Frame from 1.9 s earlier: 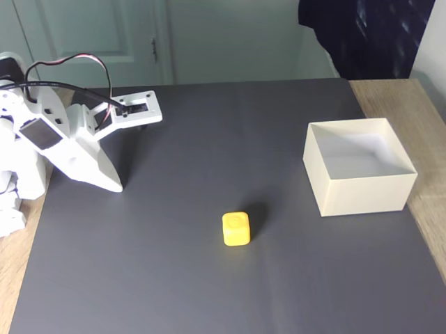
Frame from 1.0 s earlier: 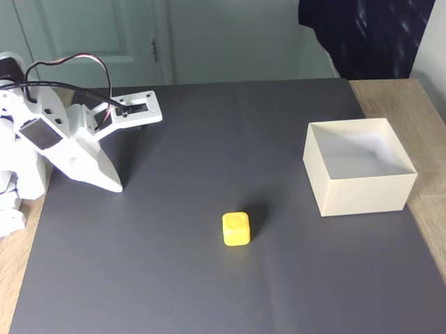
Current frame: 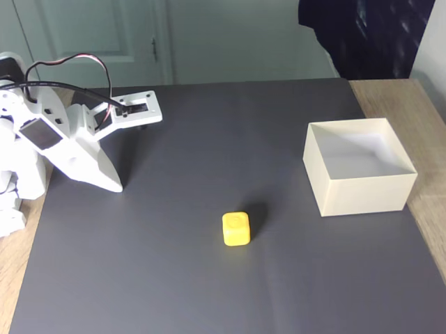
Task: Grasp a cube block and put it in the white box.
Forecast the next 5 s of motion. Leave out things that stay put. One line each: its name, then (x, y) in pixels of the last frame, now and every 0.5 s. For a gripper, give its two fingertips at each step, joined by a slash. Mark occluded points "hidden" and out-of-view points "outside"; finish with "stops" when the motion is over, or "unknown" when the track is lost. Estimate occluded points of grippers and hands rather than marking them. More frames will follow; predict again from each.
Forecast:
gripper: (126, 189)/(127, 189) (126, 189)/(127, 189) (126, 189)/(127, 189) (126, 195)/(126, 195) (137, 183)/(138, 183) (186, 166)/(187, 165) (233, 170)/(235, 168) (242, 191)/(250, 185) (245, 219)/(269, 203) (249, 240)/(286, 217) (243, 238)/(285, 213)

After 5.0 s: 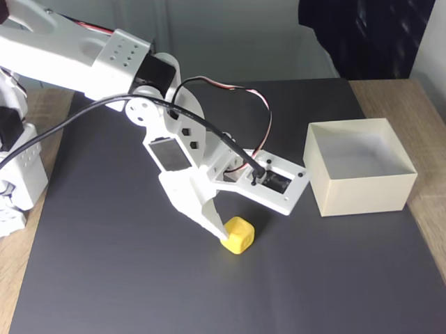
yellow cube: (237, 235) (237, 235) (237, 235) (239, 232) (244, 219) (268, 170) (311, 89) (353, 83) (377, 110) (376, 117) (356, 156)
gripper: (243, 238)/(285, 213) (239, 239)/(273, 219) (231, 255)/(265, 239) (242, 257)/(268, 243) (246, 244)/(259, 236) (269, 173)/(280, 161) (313, 80)/(320, 64) (378, 88)/(385, 71) (394, 134)/(401, 119) (396, 132)/(403, 117) (387, 137)/(400, 111)

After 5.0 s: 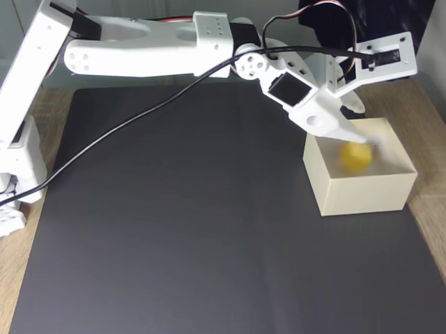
yellow cube: (356, 156) (337, 186) stops
gripper: (387, 137)/(400, 111) (377, 137)/(387, 121) (313, 82)/(314, 81) (226, 118)/(226, 118) (175, 154)/(175, 153) (159, 165)/(159, 165) (139, 192)/(139, 191) (128, 199)/(129, 199) stops

